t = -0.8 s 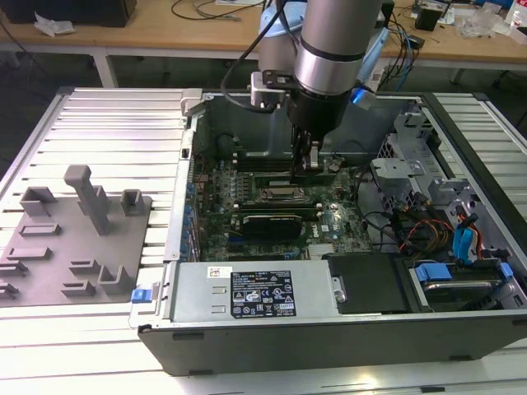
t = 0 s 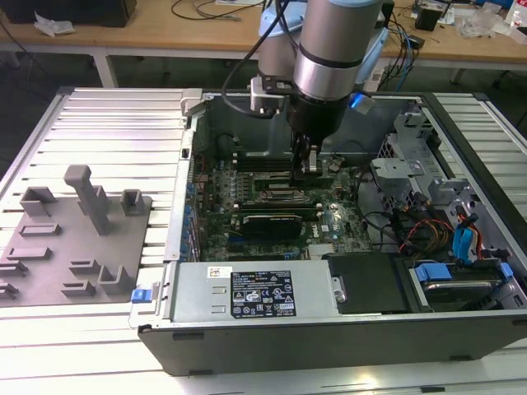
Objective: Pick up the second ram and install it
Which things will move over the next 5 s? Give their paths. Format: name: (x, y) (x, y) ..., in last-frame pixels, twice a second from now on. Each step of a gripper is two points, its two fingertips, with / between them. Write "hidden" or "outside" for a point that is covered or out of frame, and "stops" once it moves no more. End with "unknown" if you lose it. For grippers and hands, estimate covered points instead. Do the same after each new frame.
green RAM stick: (293, 184) (292, 184) (290, 186) (287, 191) (283, 196) (282, 198) (281, 200) stops
robot gripper: (296, 184)/(296, 179) (295, 184)/(295, 180) (294, 186)/(294, 182) (289, 191)/(289, 186) (285, 195)/(285, 191) (284, 197)/(284, 193) (283, 199)/(283, 195) stops

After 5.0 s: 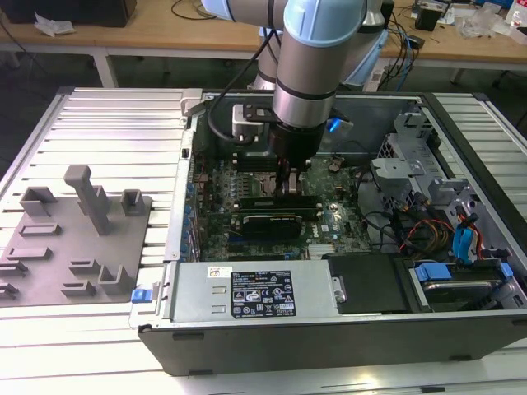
robot gripper: (280, 202)/(280, 197) (280, 202)/(280, 197) (280, 203)/(280, 198) (280, 204)/(280, 199) (281, 195)/(281, 188) (282, 185)/(282, 177) (282, 178)/(283, 168) (282, 178)/(283, 168) (286, 179)/(287, 169) (292, 181)/(292, 171) (300, 184)/(300, 174)

